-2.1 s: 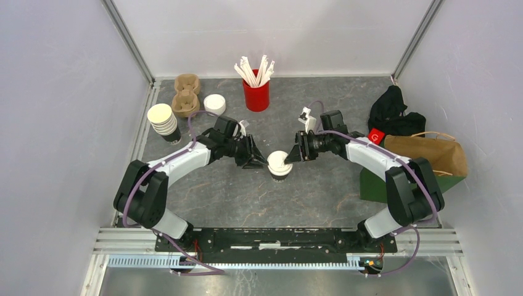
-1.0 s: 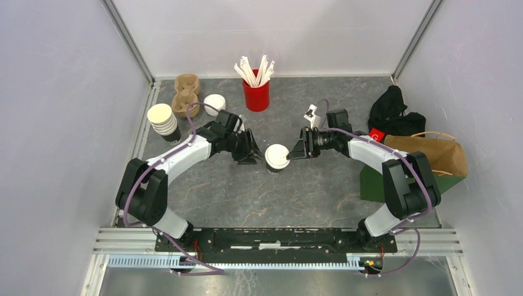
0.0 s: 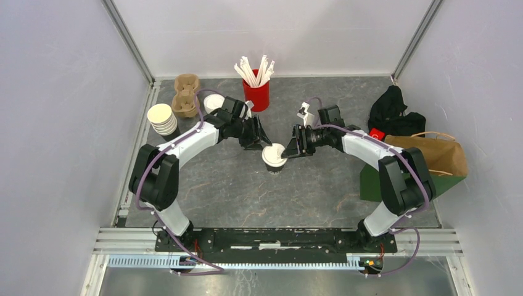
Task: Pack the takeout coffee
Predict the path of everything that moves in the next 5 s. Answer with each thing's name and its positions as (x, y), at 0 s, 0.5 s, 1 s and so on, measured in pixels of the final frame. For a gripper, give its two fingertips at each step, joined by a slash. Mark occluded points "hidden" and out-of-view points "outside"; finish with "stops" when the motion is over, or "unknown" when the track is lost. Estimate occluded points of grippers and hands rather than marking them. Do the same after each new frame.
robot's left gripper: (264, 148)/(271, 145) (262, 157)/(267, 154) (257, 161)/(271, 154) (260, 164)/(267, 161) (259, 165)/(266, 162) (255, 164)/(262, 159) (257, 167)/(263, 163) (258, 166)/(262, 164) (256, 162)/(263, 158) (244, 150)/(259, 144) (228, 143)/(246, 136)
robot's right gripper: (282, 156)/(288, 157) (283, 155)/(290, 156) (282, 155)/(290, 156) (281, 156)/(289, 157) (281, 158)/(289, 159) (281, 158)/(289, 159) (281, 158)/(289, 159) (283, 159)/(290, 161) (283, 158)/(291, 159) (277, 148)/(292, 140) (270, 160)/(284, 143)

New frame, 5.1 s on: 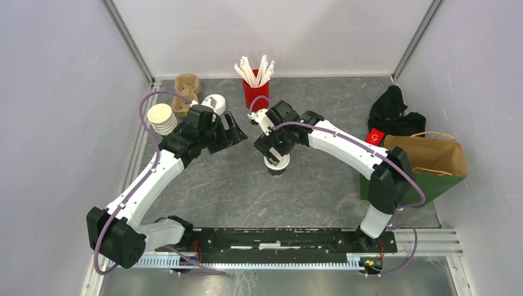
black coffee cup with white lid: (277, 161) (277, 161) (278, 161) (278, 159) (291, 150) (314, 137) (328, 128) hidden hidden (329, 125) (329, 125)
robot's left gripper: (228, 144)/(246, 137) (227, 145)/(245, 137) (227, 145)/(245, 138) (227, 146)/(245, 139) (229, 147)/(246, 139) (231, 147)/(249, 139) (233, 145)/(251, 138) (226, 133)/(245, 125) (182, 104)/(200, 95) (163, 113)/(173, 108) (169, 112)/(170, 111)
robot's right gripper: (270, 161)/(284, 144) (269, 161)/(283, 144) (268, 164)/(282, 148) (270, 163)/(283, 148) (289, 142)/(306, 132) (320, 121)/(341, 117) (321, 121)/(343, 118) (304, 132)/(324, 125) (289, 156)/(305, 141) (288, 161)/(304, 143) (289, 162)/(304, 144)

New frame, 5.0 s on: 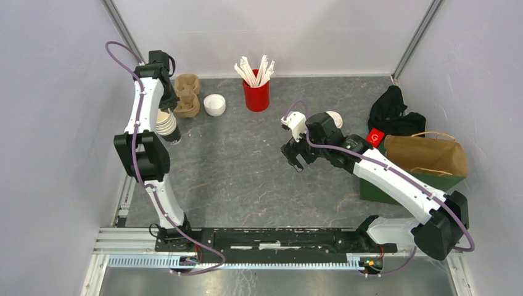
stack of paper cups: (166, 124) (166, 124) (168, 125) (169, 127) (171, 130) (179, 129) (179, 128) (179, 128) hidden hidden hidden
open black paper cup: (162, 118) (162, 118) (164, 119) (165, 120) (167, 122) (174, 123) (174, 122) (174, 122) hidden hidden hidden
robot's left gripper: (169, 112)/(171, 111) (169, 111)/(169, 111) (167, 111)/(167, 111) (174, 112)/(174, 112) (180, 116)/(180, 116) (181, 114)/(182, 114) (181, 113)/(182, 113) (181, 113)/(181, 113) (182, 114)/(182, 114) (177, 111)/(177, 111) (170, 112)/(170, 112)

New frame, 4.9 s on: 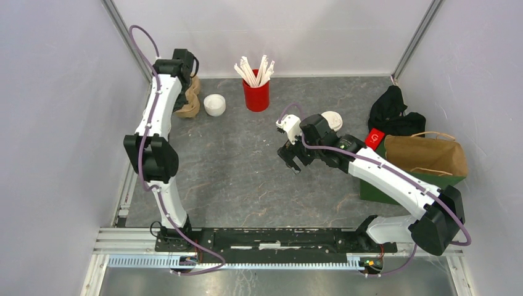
stack of paper cups: hidden hidden hidden (184, 130) (197, 141) (207, 145) stops
open black paper cup: hidden hidden hidden (177, 125) (191, 135) (201, 139) (203, 139) stops
robot's left gripper: (169, 113)/(169, 113) (174, 114)/(174, 114) (176, 112)/(176, 112) (181, 113)/(181, 113) (199, 127)/(199, 127) (208, 130)/(208, 130) (212, 130)/(212, 130) (213, 130)/(213, 130) (214, 130)/(214, 130) (214, 129)/(214, 129) (219, 131)/(219, 131)
robot's right gripper: (287, 164)/(301, 146) (287, 165)/(301, 146) (286, 165)/(301, 146) (284, 166)/(298, 148) (240, 131)/(254, 127) (216, 138)/(228, 143) (215, 138)/(227, 144) (215, 137)/(226, 145) (215, 138)/(227, 146) (215, 139)/(227, 146) (241, 126)/(254, 130)

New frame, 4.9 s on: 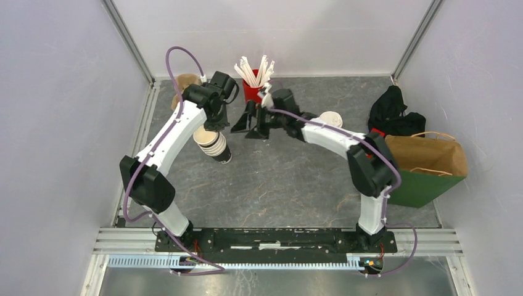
stack of paper cups: (212, 144) (194, 138) (175, 132) (158, 124) (159, 126) (162, 129) (163, 129) (162, 129) (159, 132) stops
open black paper cup: (208, 137) (188, 131) (169, 125) (153, 118) (152, 118) hidden (156, 123) (156, 121) (154, 119) (152, 113) (150, 105)
robot's left gripper: (218, 130)/(218, 130) (219, 131)/(219, 131) (194, 122)/(194, 122) (162, 108)/(162, 108) (162, 112)/(162, 112) (160, 118)/(160, 118) (157, 114)/(157, 114) (163, 112)/(163, 112) (159, 111)/(159, 111) (153, 106)/(153, 106) (164, 89)/(164, 89)
robot's right gripper: (233, 131)/(246, 136) (272, 139)/(288, 138) (275, 142)/(291, 140) stops

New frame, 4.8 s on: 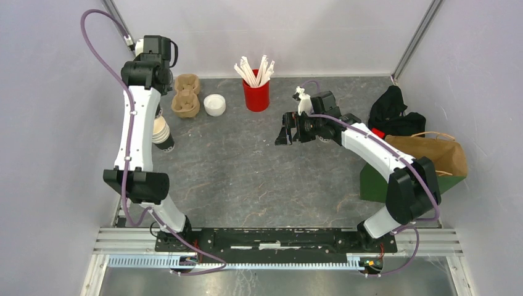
open black paper cup: (150, 105) hidden hidden (264, 154) stops
robot's left gripper: (152, 94)/(152, 94) (236, 118)/(236, 118) (275, 147)/(275, 147) (272, 153)/(277, 156) (259, 138)/(272, 143) (195, 99)/(212, 95) (201, 105)/(210, 103) (203, 104)/(209, 102) (204, 105)/(208, 103) stops
robot's right gripper: (276, 143)/(292, 139) (294, 134)/(314, 126) (329, 130)/(355, 123) (322, 135)/(347, 125) (318, 137)/(342, 127) (311, 141)/(334, 131) (309, 144)/(331, 133) stops

